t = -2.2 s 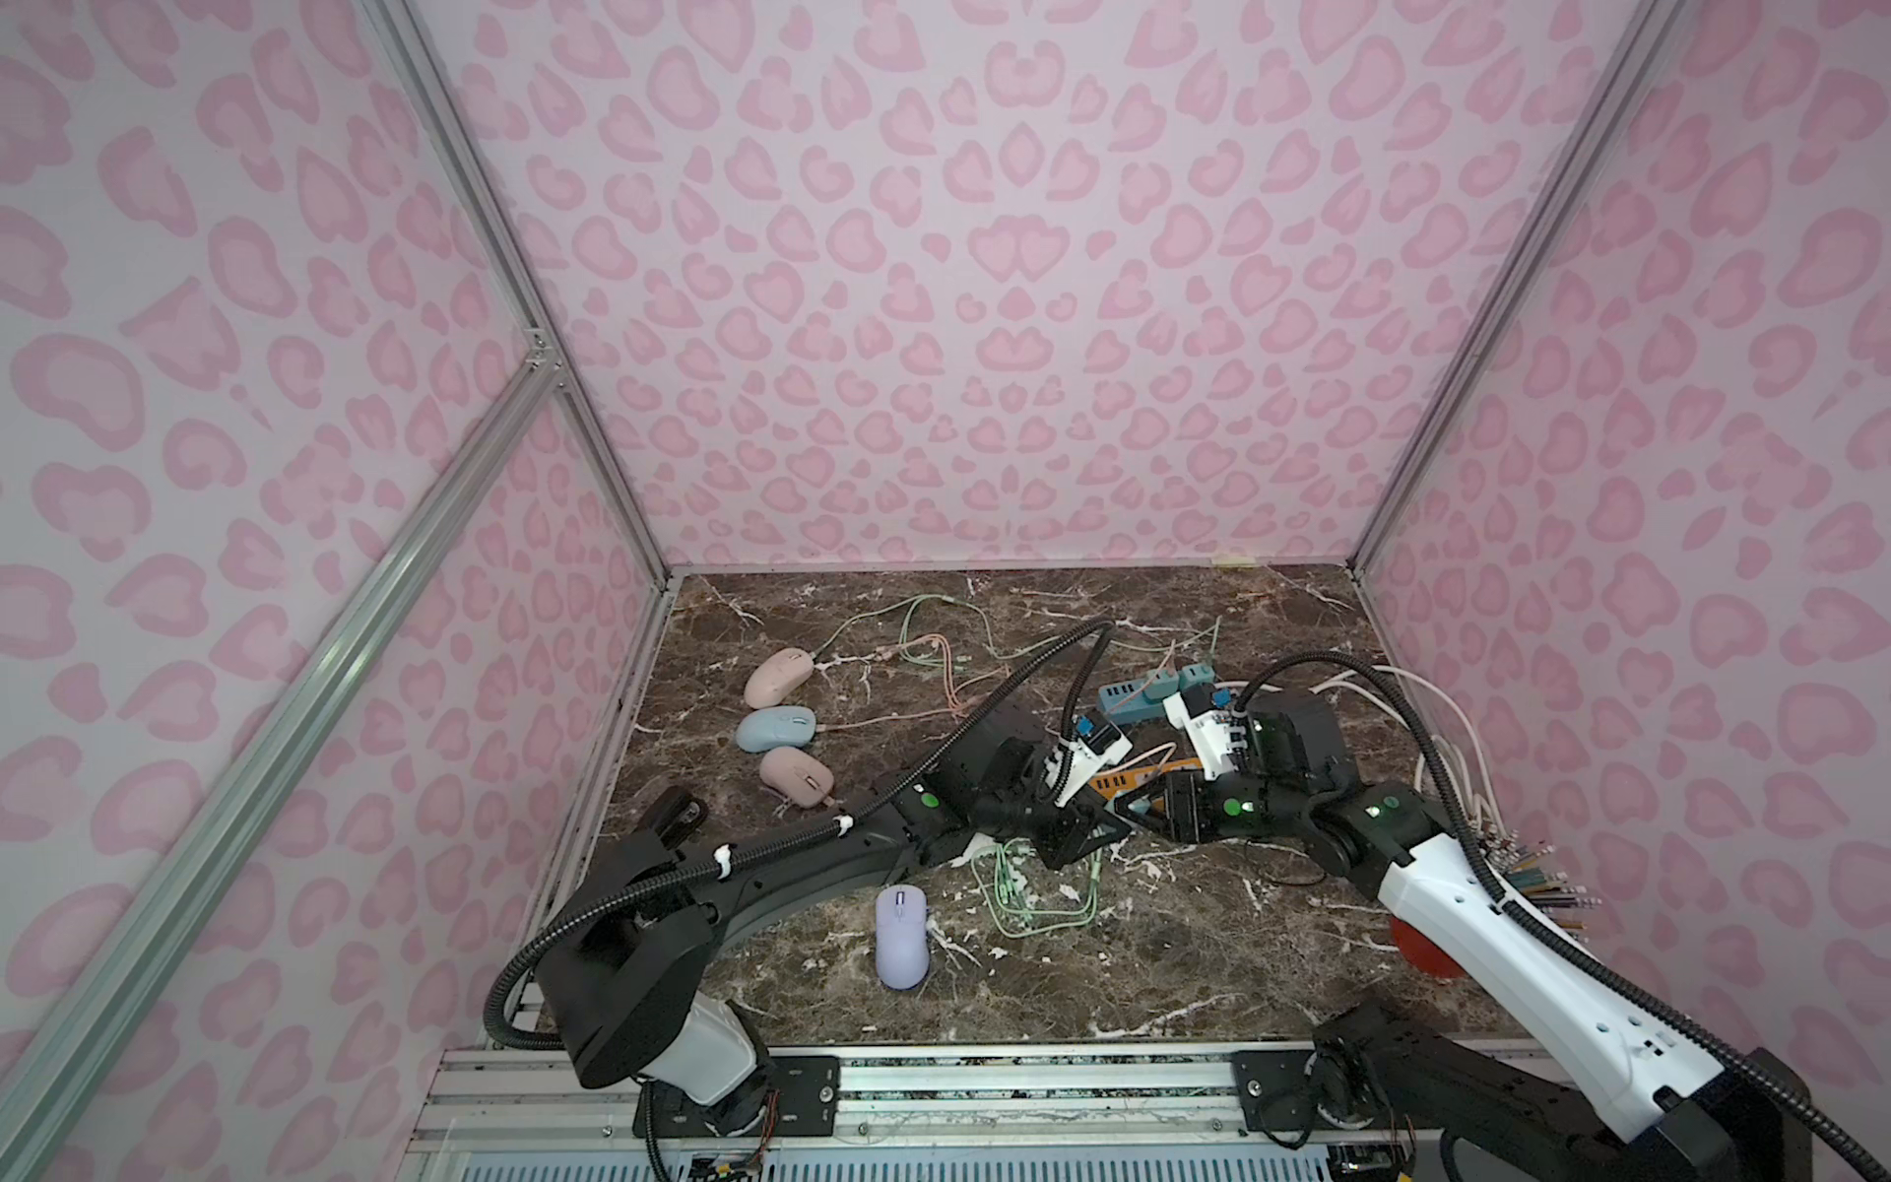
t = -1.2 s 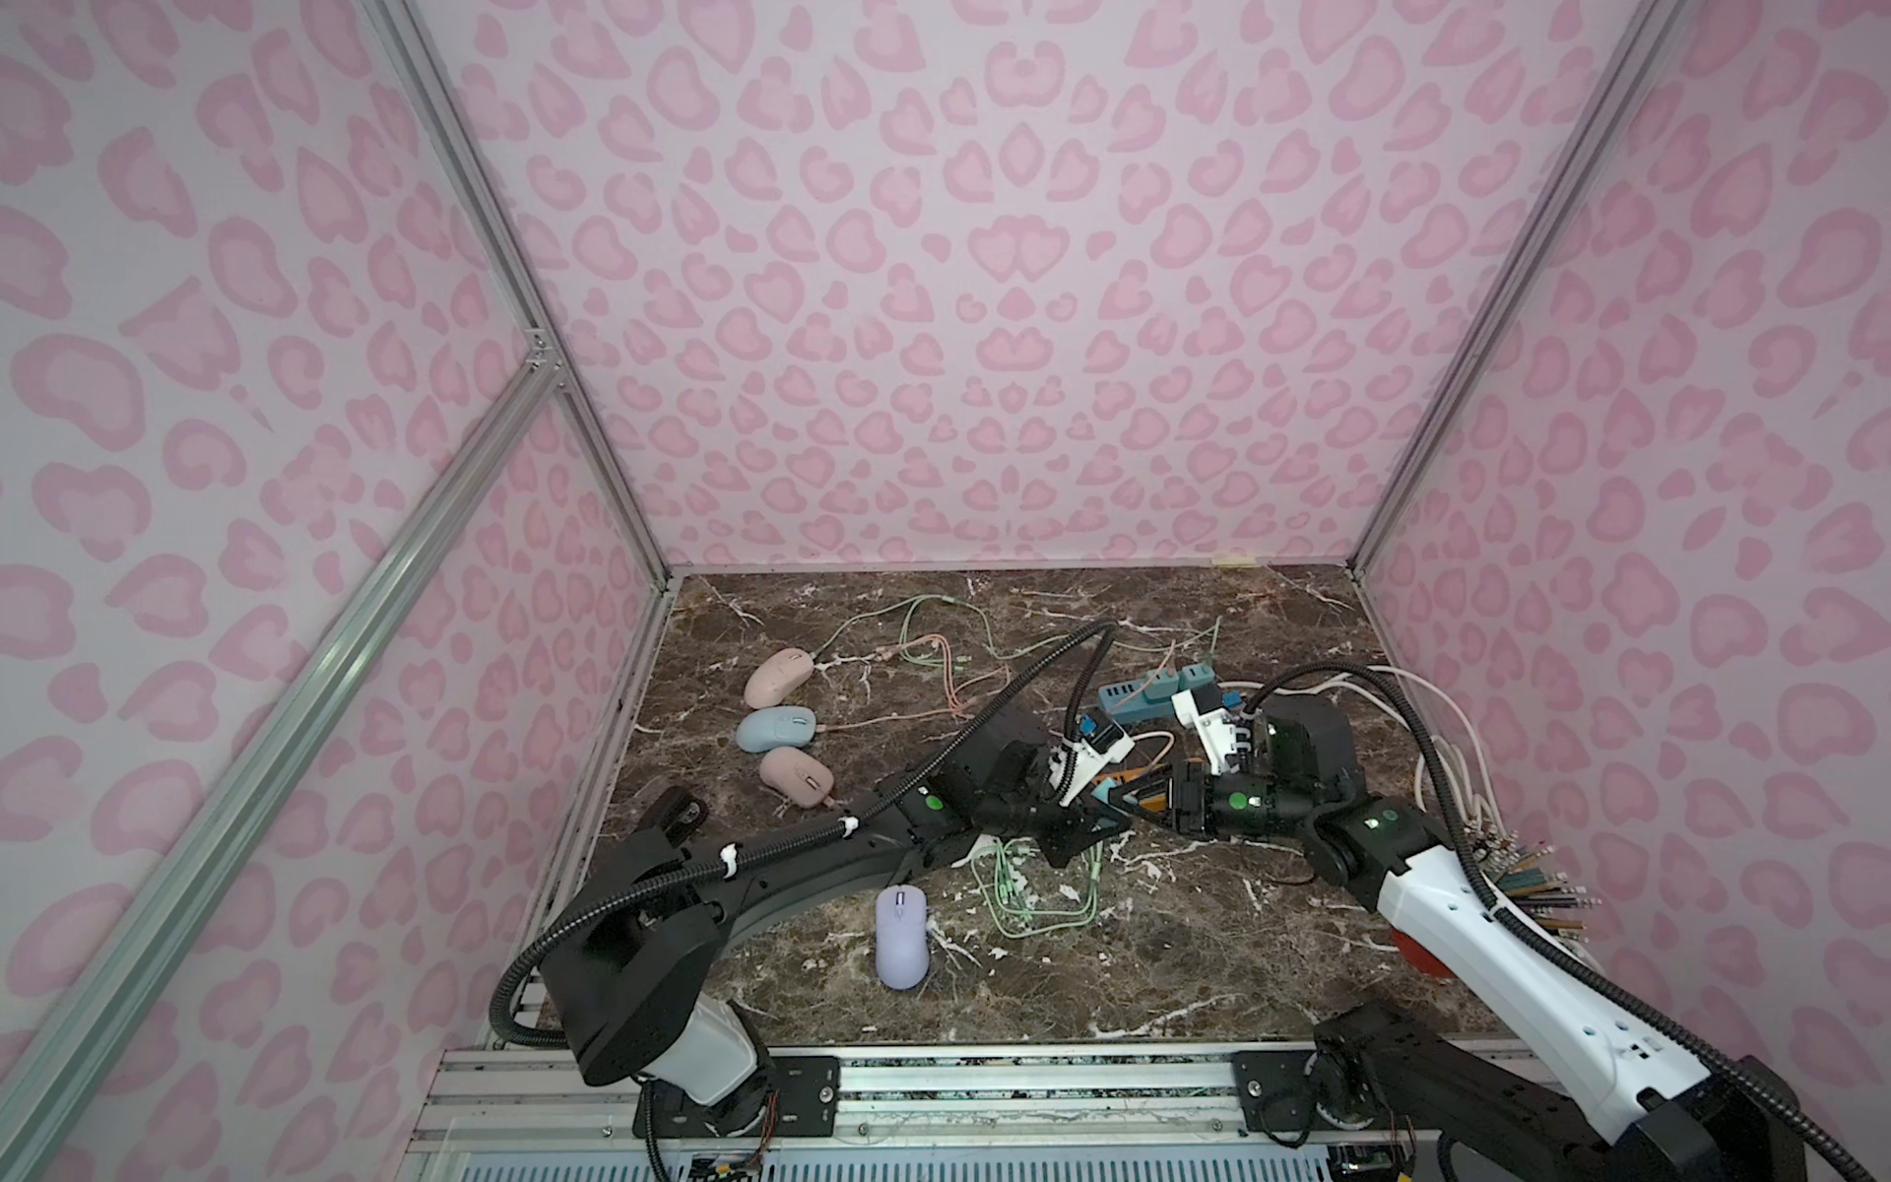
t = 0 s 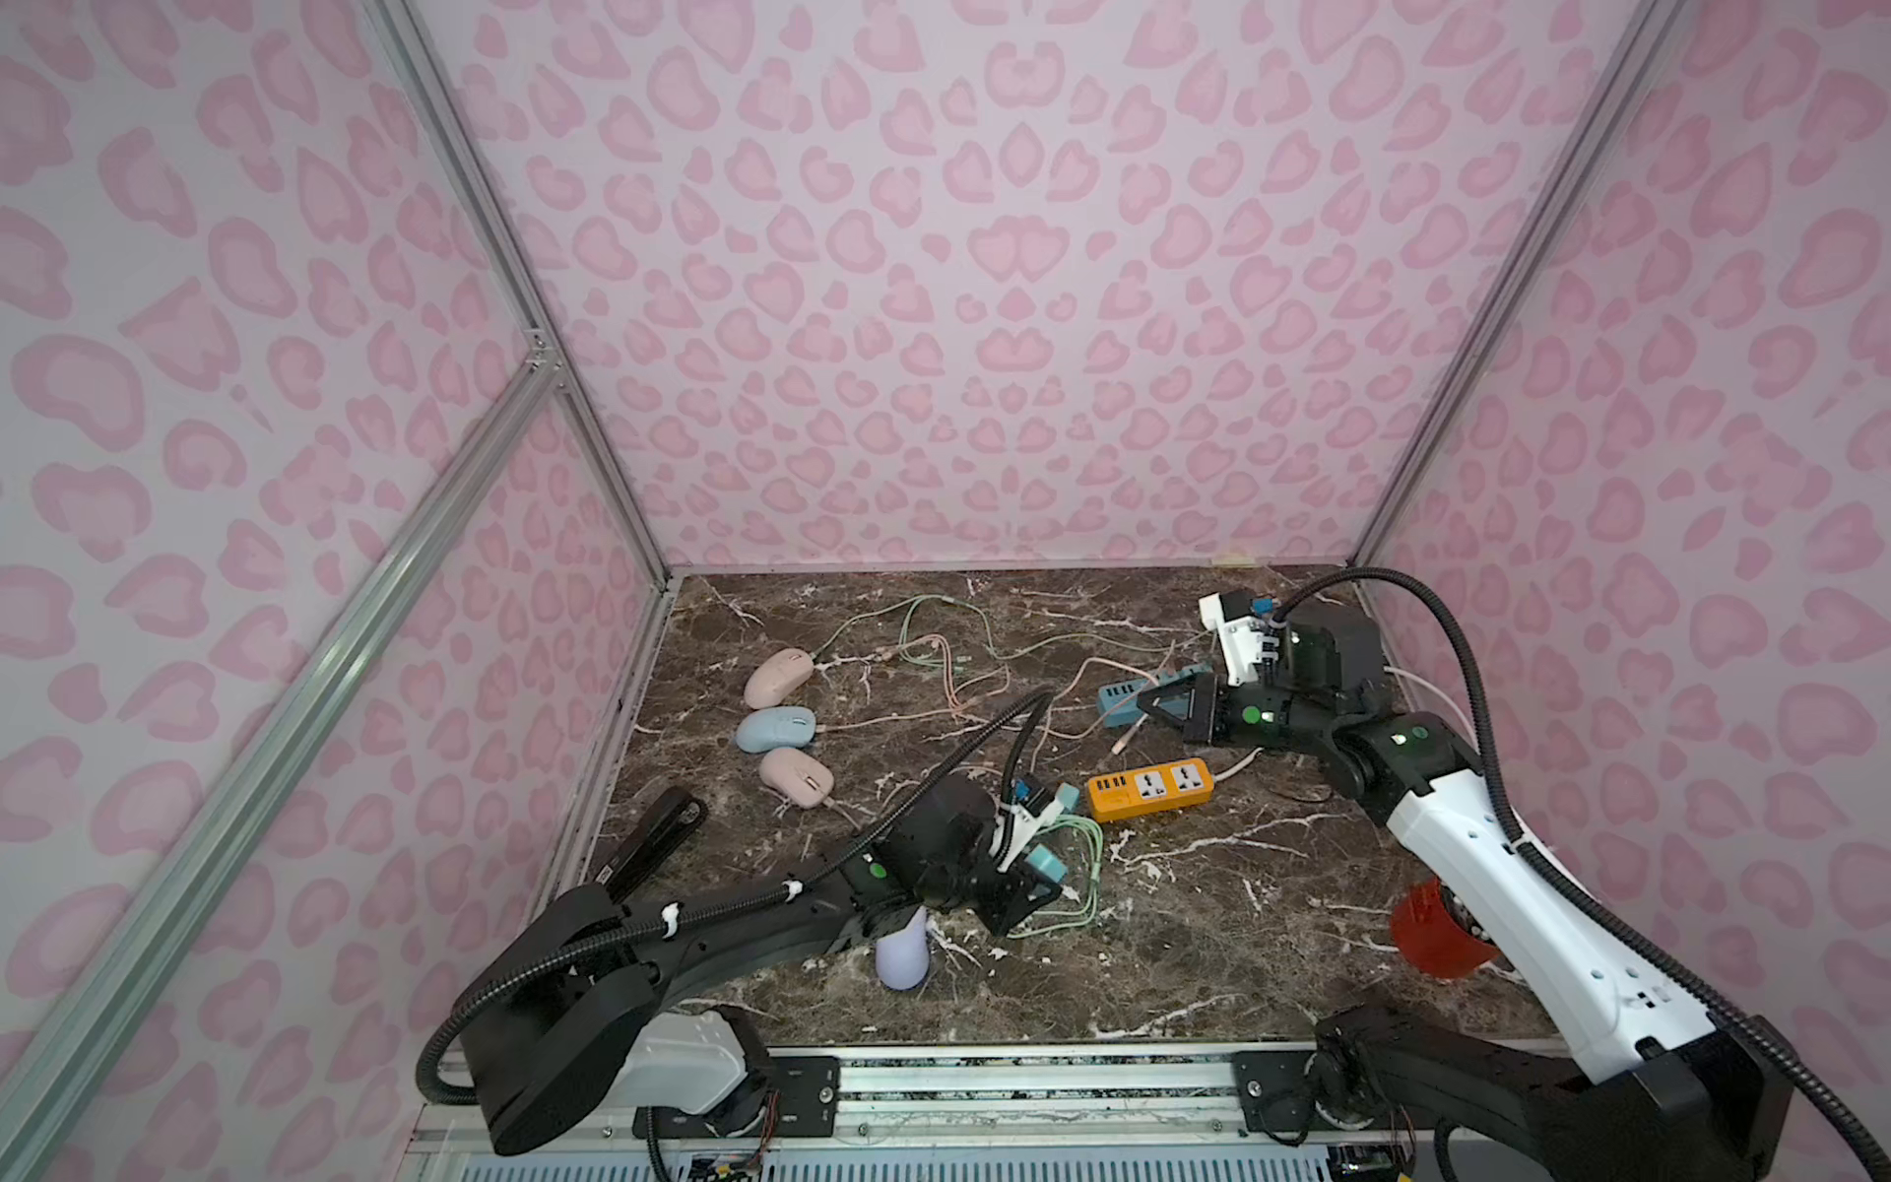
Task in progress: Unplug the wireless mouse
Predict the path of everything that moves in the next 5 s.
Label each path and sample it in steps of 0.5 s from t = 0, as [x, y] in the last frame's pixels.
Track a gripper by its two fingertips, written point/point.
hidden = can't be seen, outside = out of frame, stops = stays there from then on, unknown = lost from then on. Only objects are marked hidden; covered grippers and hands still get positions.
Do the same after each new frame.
teal USB charger: [1043, 863] [954, 824] [1067, 860] [1206, 901] [1211, 922] [1211, 922] hidden hidden hidden [1211, 922] [1211, 922]
pink wireless mouse: [795, 774] [795, 774] [795, 774] [795, 774] [795, 774] [795, 774] [795, 774] [795, 774] [805, 778] [870, 786] [976, 763]
pink charging cable: hidden [981, 792] hidden [966, 789] [966, 789] [945, 833] [945, 833] [945, 833] [947, 832] [962, 824] [992, 809]
robot's left gripper: [1043, 874]/[1058, 889] [954, 833]/[973, 845] [1065, 877]/[1082, 891] [1201, 916]/[1216, 926] [1173, 894]/[1210, 921] [956, 746]/[1002, 767] [784, 764]/[846, 786] [768, 782]/[832, 808] [774, 782]/[837, 808] [804, 778]/[859, 802] [897, 784]/[940, 803]
robot's right gripper: [1137, 701]/[1138, 701] [1017, 764]/[1020, 764] [1127, 688]/[1162, 689] [1239, 705]/[1280, 716] [1234, 710]/[1274, 719] [1023, 763]/[1058, 751] [812, 812]/[837, 792] [832, 818]/[851, 802] [845, 826]/[850, 822] [935, 791]/[936, 790] [1008, 773]/[1008, 772]

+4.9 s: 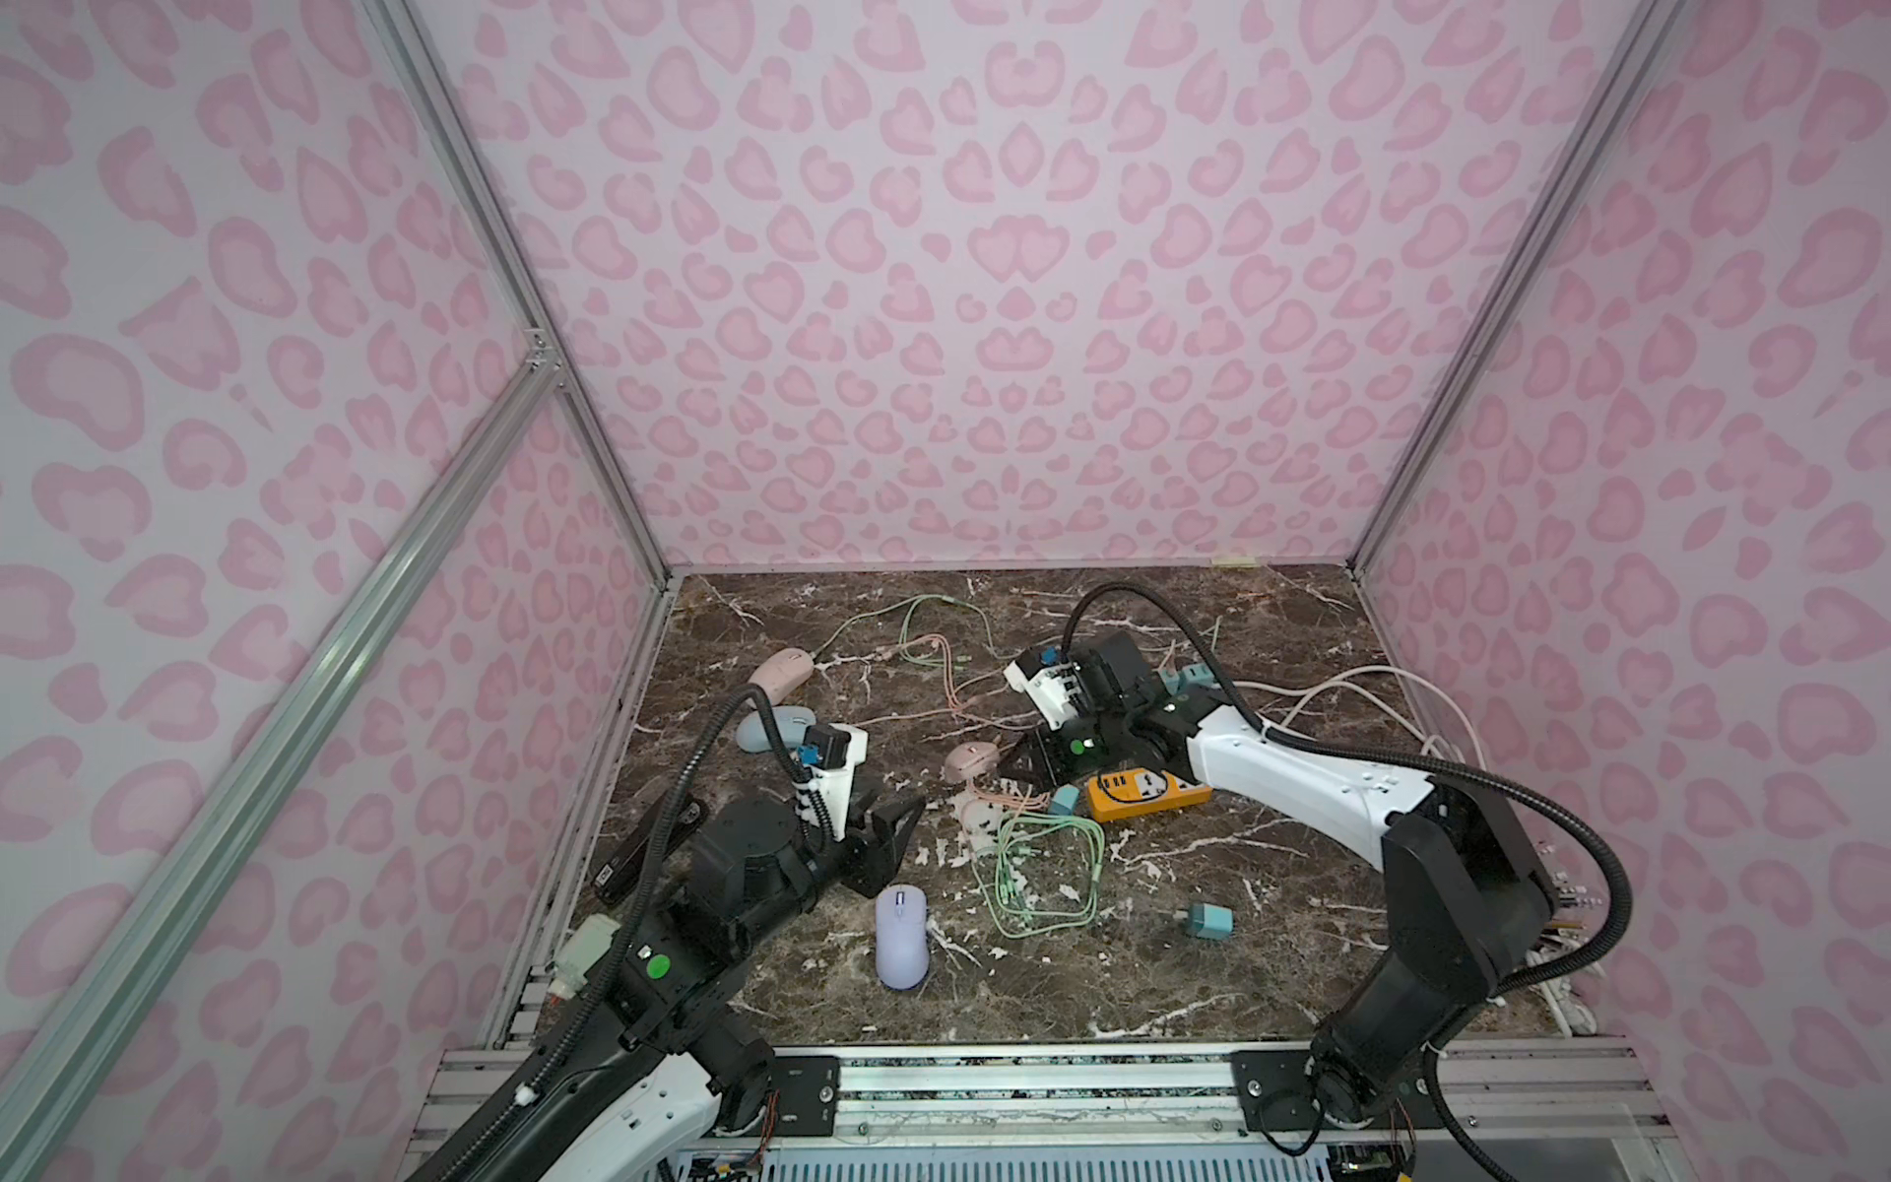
pink wireless mouse: [969, 762] [1001, 767] [1013, 775] [1018, 777] [1025, 776] [1025, 774] [1025, 771] hidden hidden hidden [833, 878]
pink charging cable: [990, 810] [1002, 805] [1023, 810] [1032, 810] [1038, 810] [1041, 810] [1043, 810] [1041, 805] [1038, 816] stops
robot's left gripper: [884, 782]/[924, 800] [939, 775]/[989, 820] [975, 766]/[1023, 824] [1009, 758]/[1043, 802] [1020, 755]/[1041, 782] [1006, 765]/[1028, 791] [1006, 760]/[1028, 786] [948, 790]/[971, 812] [861, 772]/[891, 782] [813, 825]/[838, 829] [798, 864]/[823, 866]
robot's right gripper: [999, 772]/[999, 771] [1040, 760]/[1040, 760] [1050, 767]/[1050, 767] [1052, 758]/[1053, 758] [1052, 744]/[1067, 738] [1051, 739]/[1060, 735] [1070, 725]/[1071, 725] [1089, 665]/[1090, 665] [1020, 735]/[1047, 725] [1078, 752]/[1106, 742] [1095, 753]/[1122, 743]

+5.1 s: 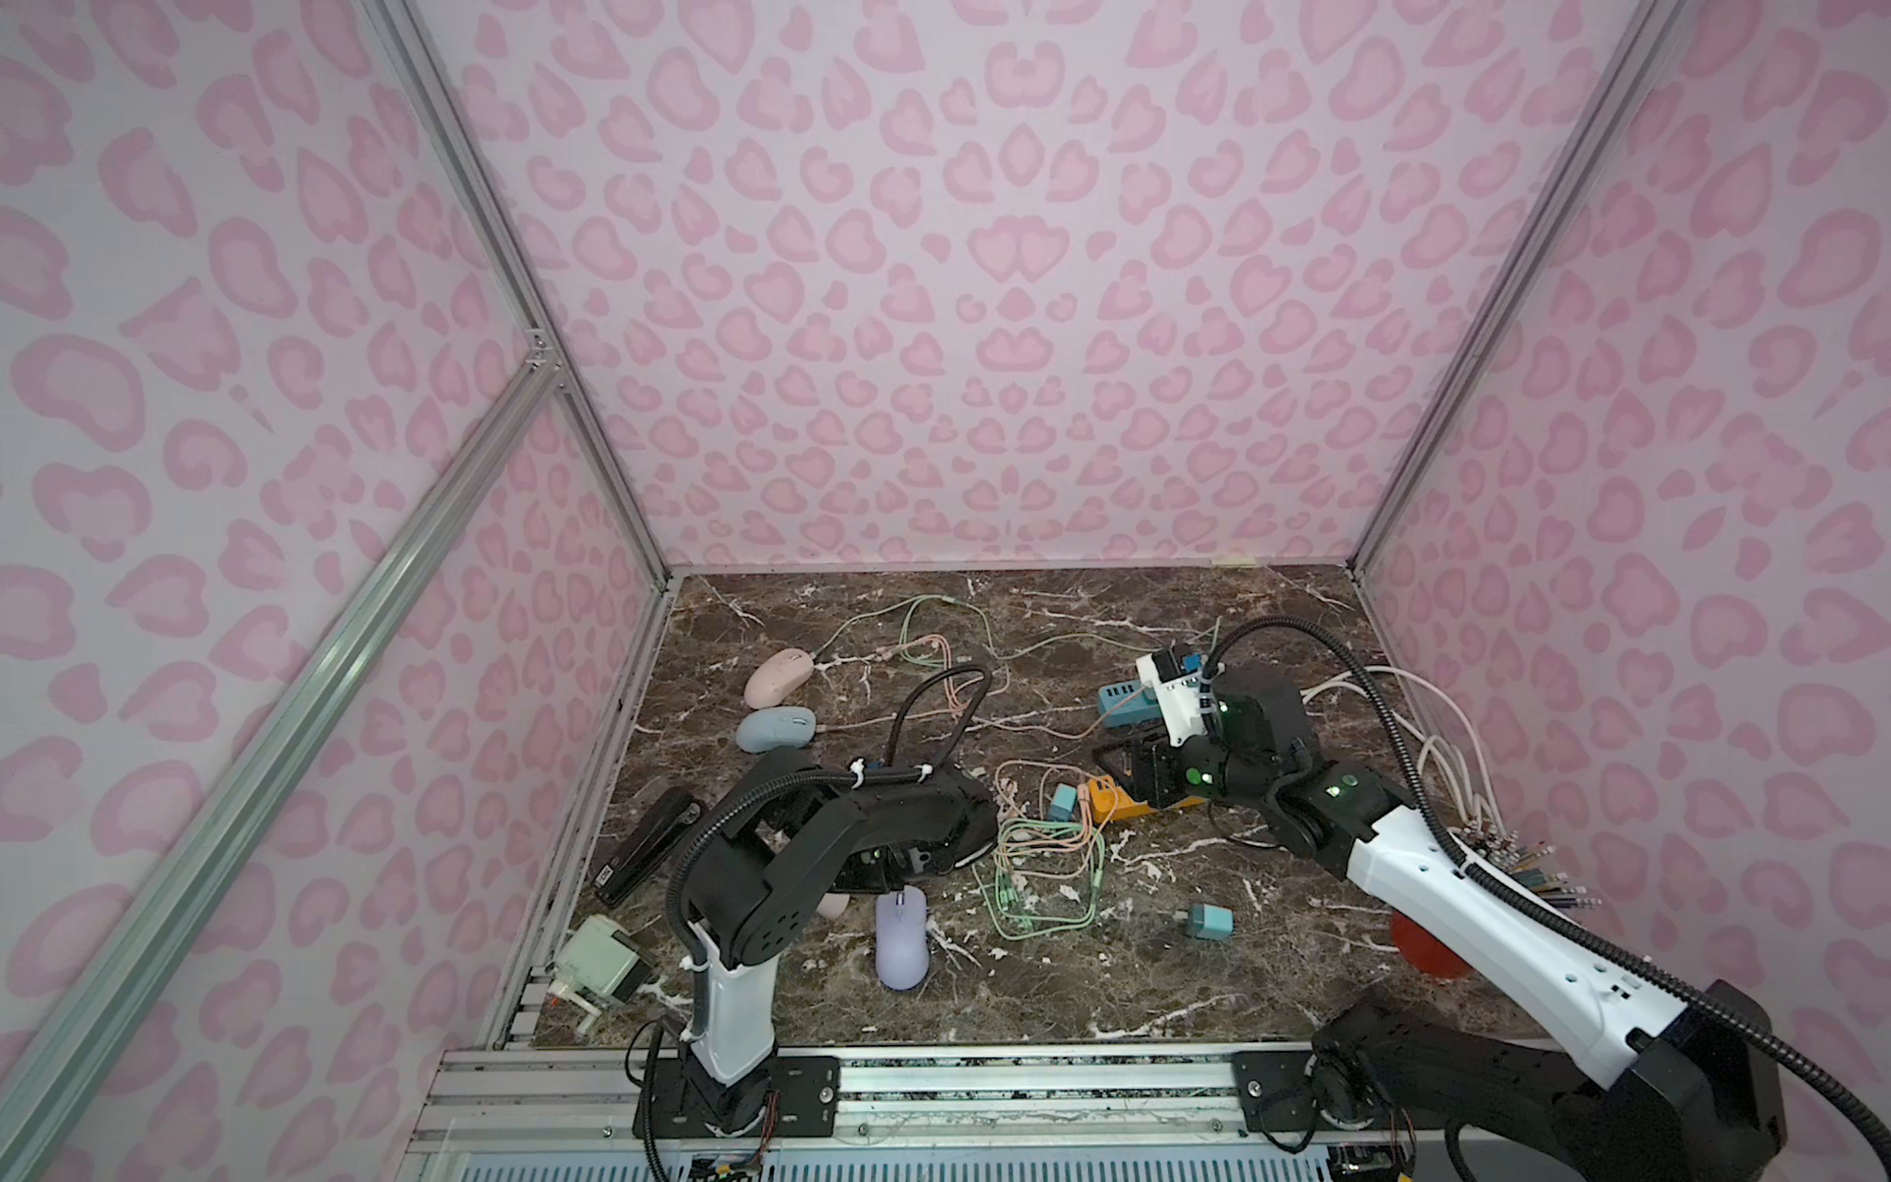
peach charging cable: [954, 694] [954, 694] [954, 694] [954, 694] [954, 694] [954, 694] [960, 699] [990, 725] [1012, 749] stops
robot's left gripper: [798, 868]/[823, 870] [777, 867]/[841, 873] [894, 776]/[965, 785] [1059, 717]/[1107, 738] [1099, 698]/[1139, 716] [1102, 712]/[1130, 726] [1100, 723]/[1128, 737] [1068, 705]/[1101, 717] [1065, 701]/[1096, 708] [1103, 725]/[1132, 735] [1099, 713]/[1119, 722]
robot's right gripper: [1094, 753]/[1121, 743] [1088, 751]/[1113, 742] [1121, 732]/[1147, 729] [1154, 703]/[1181, 704] [1152, 696]/[1192, 696] [1145, 679]/[1178, 678] [1143, 680]/[1178, 679] [1145, 678]/[1160, 676] [1157, 694]/[1180, 693] [1152, 707]/[1174, 707] [1150, 706]/[1172, 706]

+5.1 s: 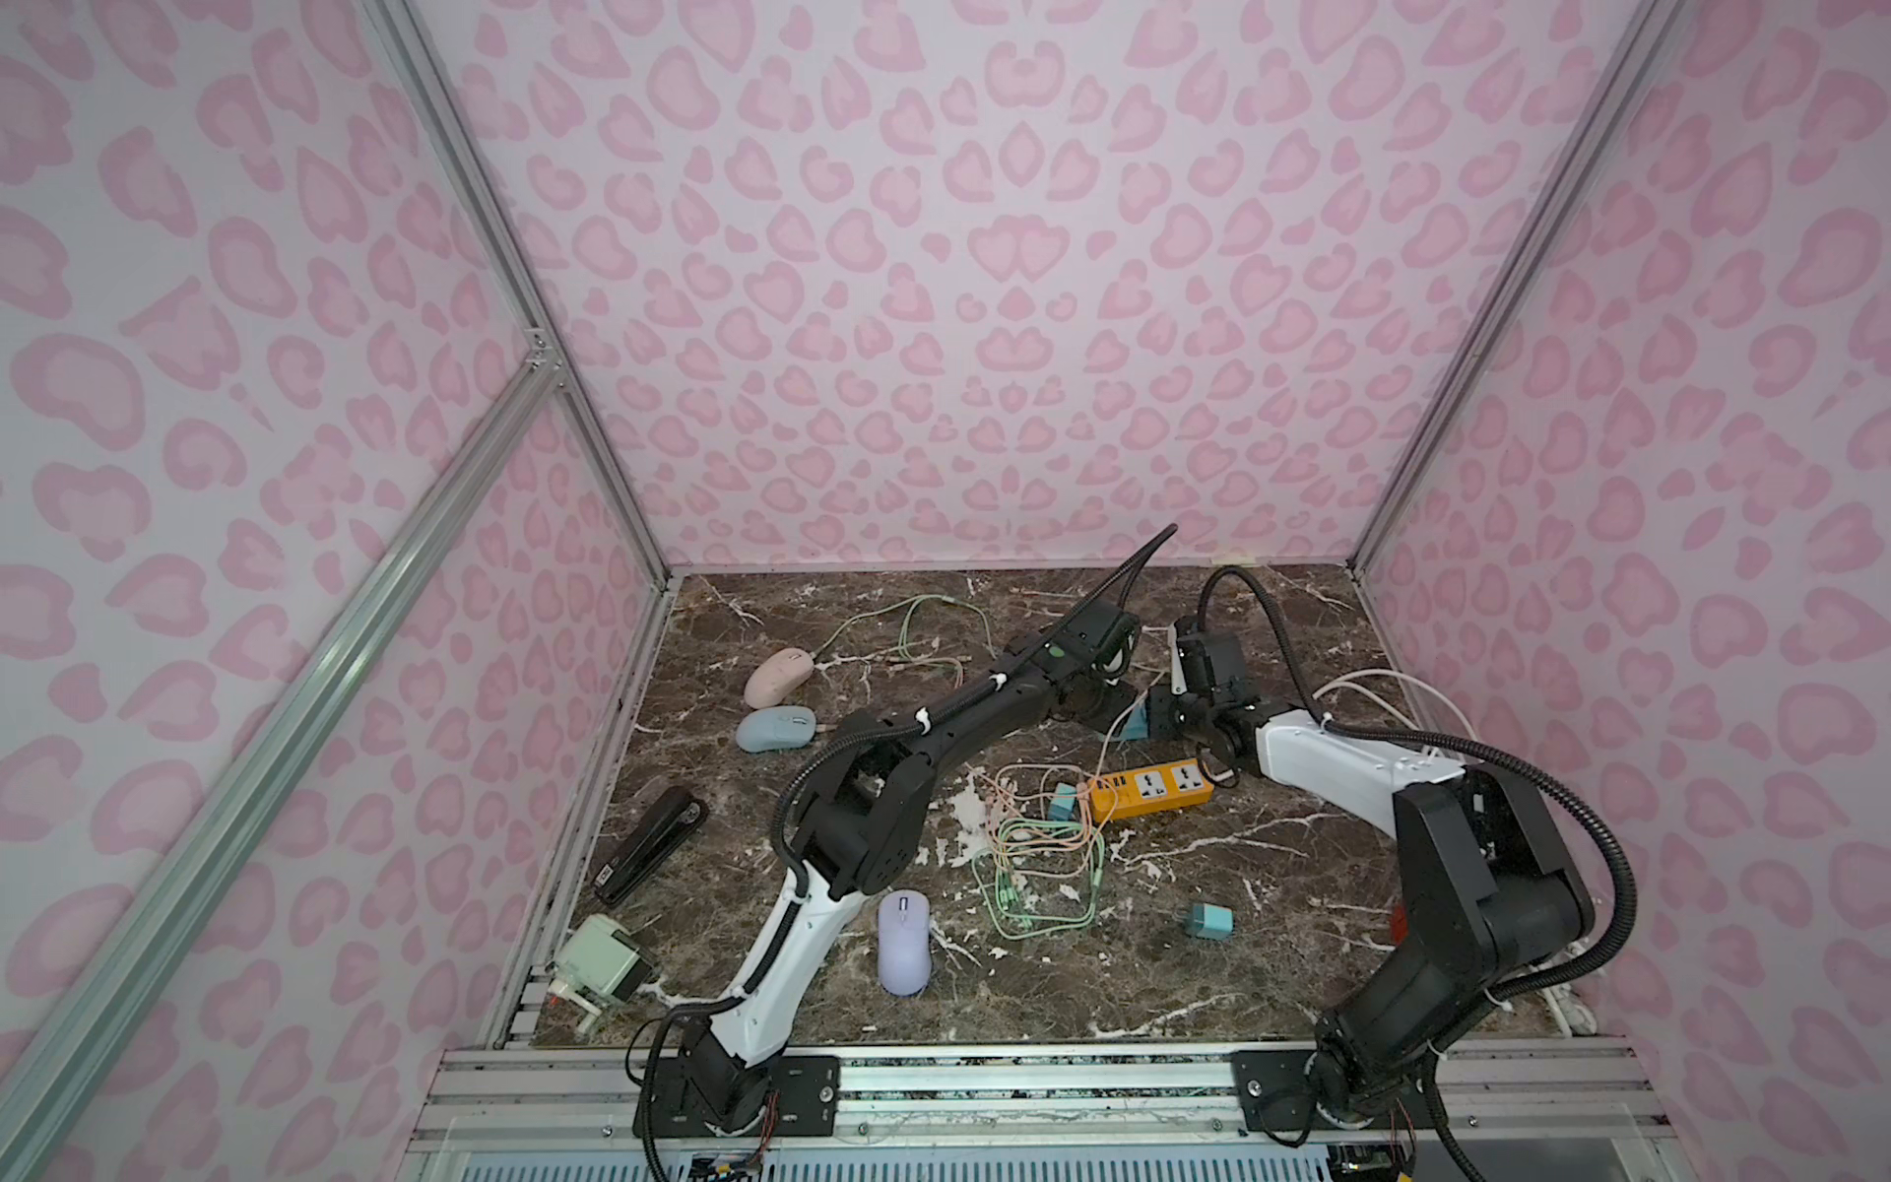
robot's left gripper: [1105, 706]/[1121, 713] [1115, 706]/[1127, 712] [1116, 705]/[1128, 710] [1055, 687]/[1115, 713] [1071, 704]/[1112, 753] [1103, 716]/[1114, 737] [1099, 721]/[1110, 740] [1088, 747]/[1098, 766] [1090, 741]/[1101, 760] [1090, 743]/[1101, 762] [1083, 760]/[1094, 778]
robot's right gripper: [1150, 706]/[1172, 706] [1150, 704]/[1173, 704] [1150, 689]/[1174, 688] [1149, 703]/[1172, 702] [1110, 724]/[1127, 721] [1105, 725]/[1121, 724] [1115, 707]/[1134, 706] [1138, 697]/[1143, 697] [1139, 728]/[1155, 727] [1106, 704]/[1123, 703] [1140, 643]/[1141, 643]

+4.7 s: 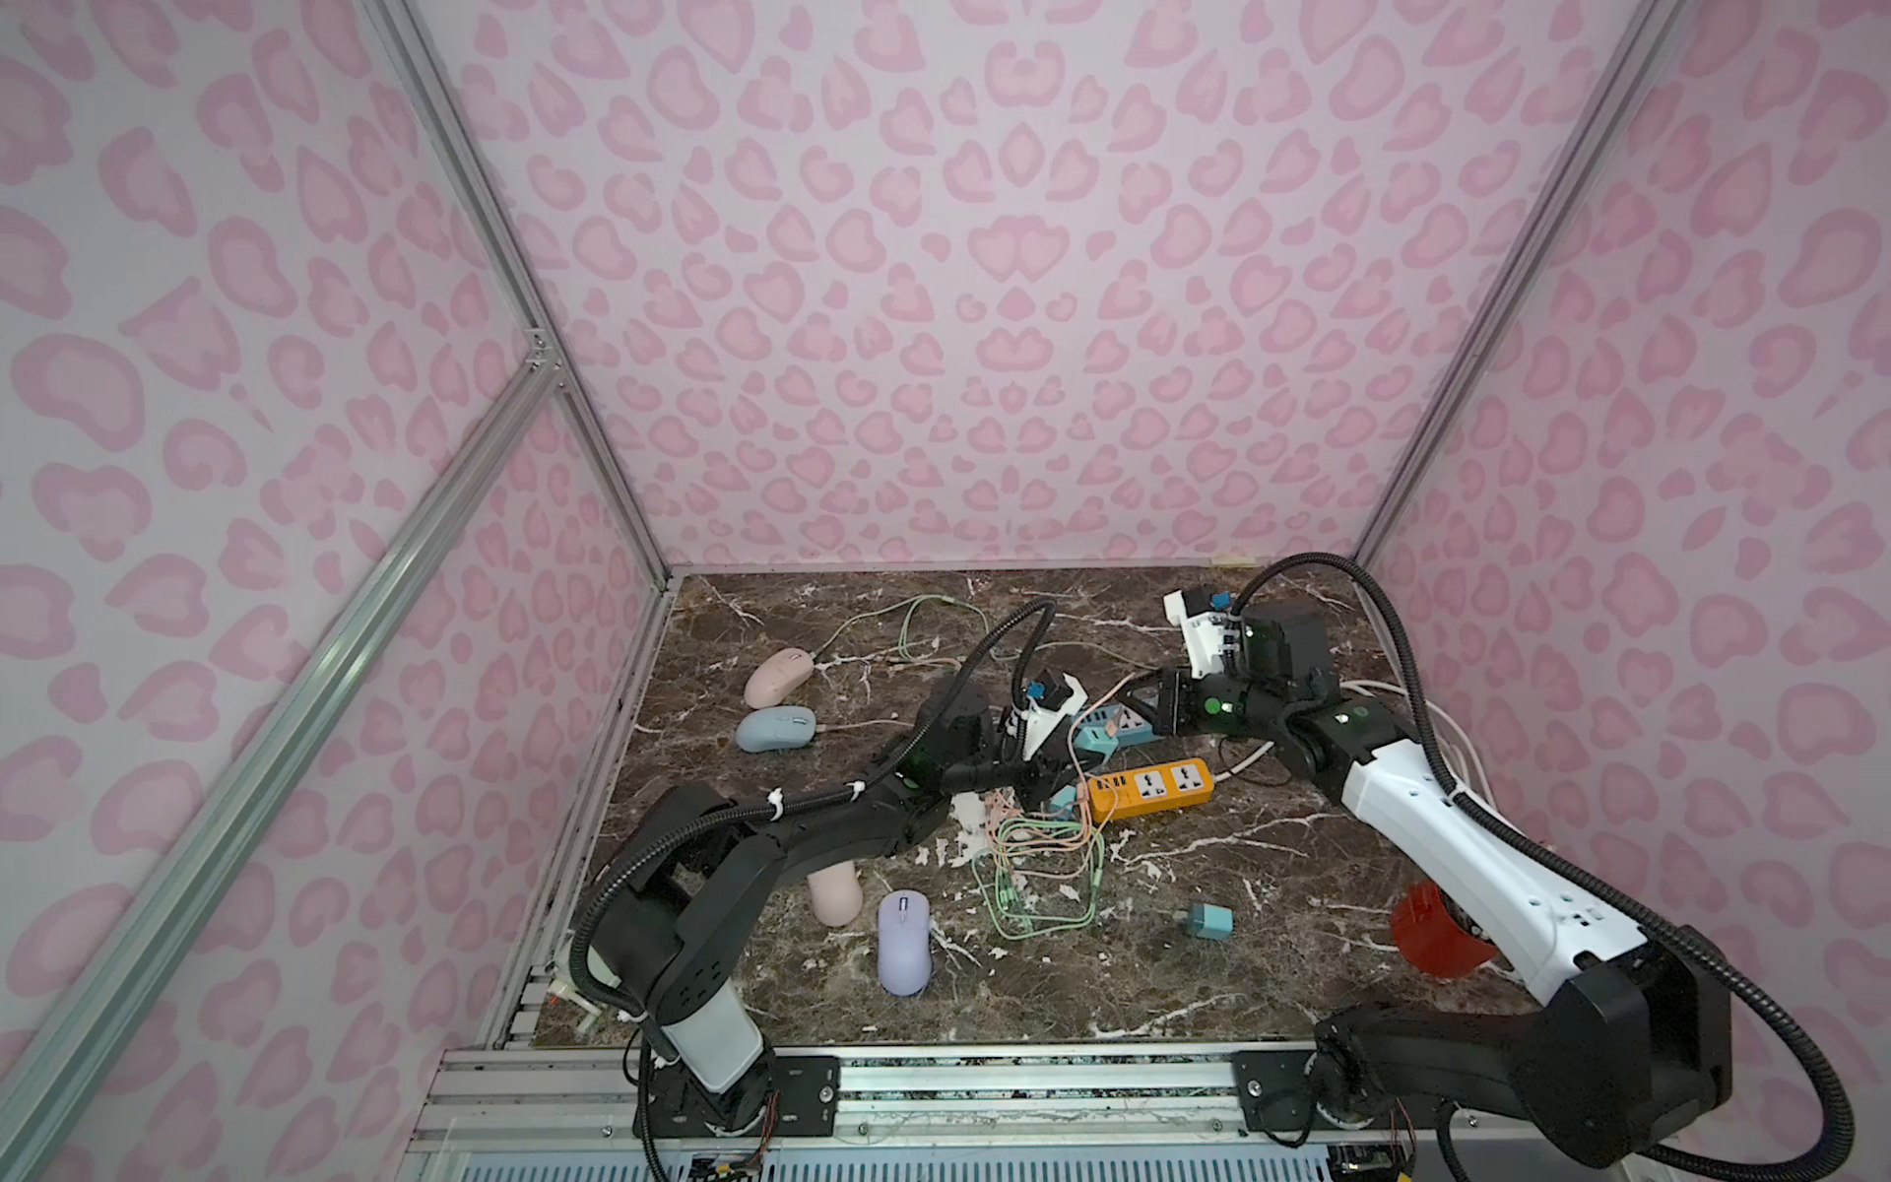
light blue wireless mouse: [777, 727] [777, 727] [777, 727] [777, 727] [777, 727] [777, 727] [777, 727] [777, 727] [779, 724] [813, 717] [950, 719]
teal USB charger: [1093, 739] [1081, 768] hidden hidden hidden [934, 851] [934, 851] [934, 851] [934, 851] [934, 851] hidden
robot's left gripper: [1092, 741]/[1103, 760] [1076, 769]/[1087, 787] [956, 763]/[977, 774] [911, 848]/[932, 854] [906, 811]/[959, 824] [836, 740]/[897, 752] [798, 759]/[857, 777] [805, 768]/[859, 788] [812, 772]/[862, 791] [818, 772]/[868, 791] [891, 768]/[940, 791]
robot's right gripper: [1118, 690]/[1120, 690] [1140, 653]/[1141, 653] [1144, 672]/[1145, 672] [1064, 707]/[1065, 707] [1005, 774]/[1032, 762] [930, 747]/[955, 732] [824, 765]/[854, 768] [837, 741]/[859, 754] [837, 702]/[851, 716] [873, 703]/[873, 704] [995, 685]/[996, 685]

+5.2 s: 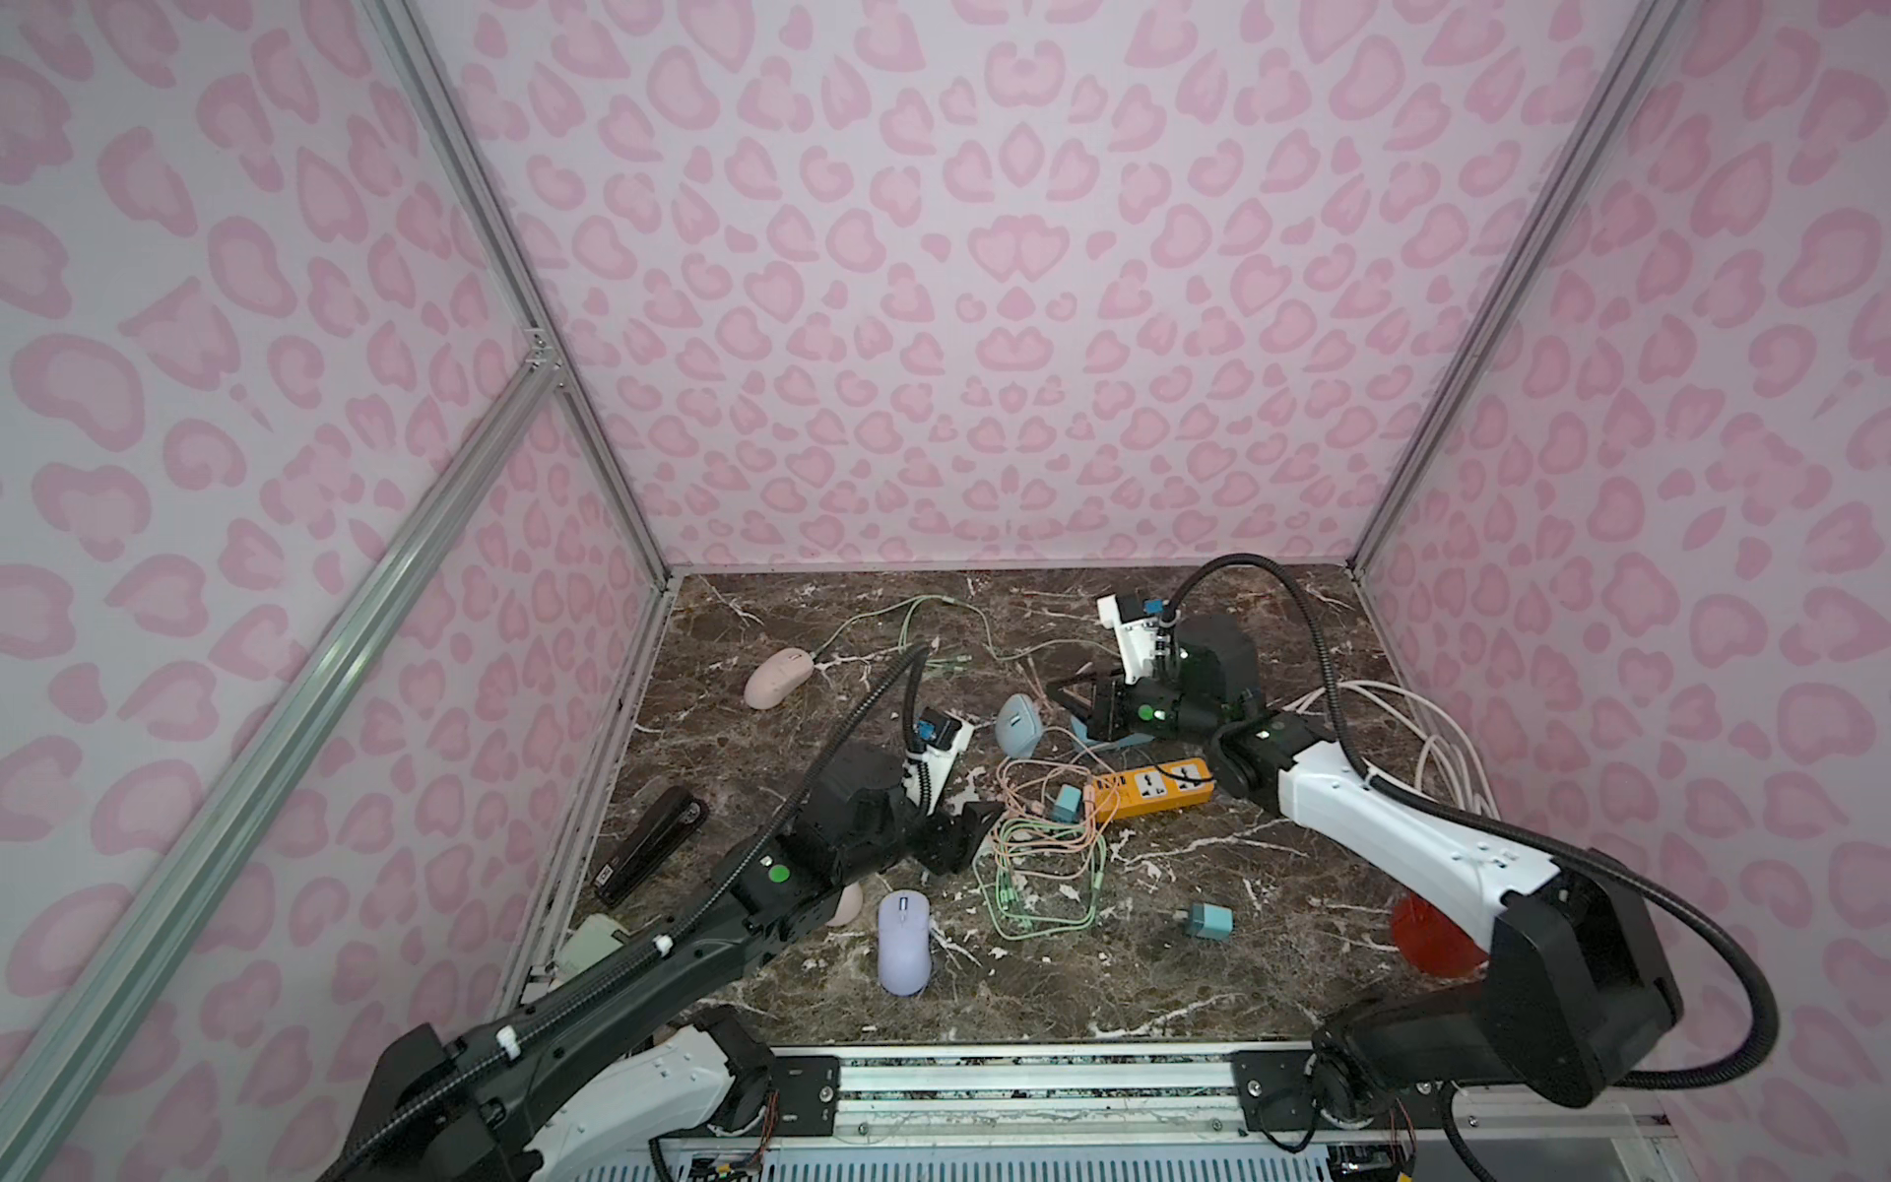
light blue wireless mouse: [1019, 724] [1080, 763] [1081, 776] [1067, 773] [1071, 780] [1067, 782] [1057, 780] [1064, 773] [1059, 759] [1043, 745] [1026, 730]
peach charging cable: [1055, 792] [1074, 820] [1079, 824] [1081, 822] [1081, 824] [1080, 824] [1079, 824] [1077, 821] [1071, 815] [1064, 810] [1056, 805]
robot's left gripper: [955, 774]/[1002, 806] [1040, 751]/[1072, 805] [1064, 762]/[1086, 821] [1067, 763]/[1085, 813] [1077, 772]/[1092, 827] [1075, 754]/[1090, 846] [1064, 754]/[1081, 838] [1071, 782]/[1076, 822] [1074, 776]/[1080, 823] [1078, 776]/[1083, 813] [1047, 742]/[1063, 769]
robot's right gripper: [1048, 688]/[1049, 688] [1101, 715]/[1102, 714] [1094, 718]/[1094, 717] [1094, 699]/[1094, 698] [1090, 698]/[1090, 697] [1085, 697]/[1085, 696] [1076, 701]/[1076, 701] [1066, 673]/[1066, 672] [1066, 674]/[1066, 673] [1051, 678]/[1051, 677] [1076, 654]/[1094, 642]

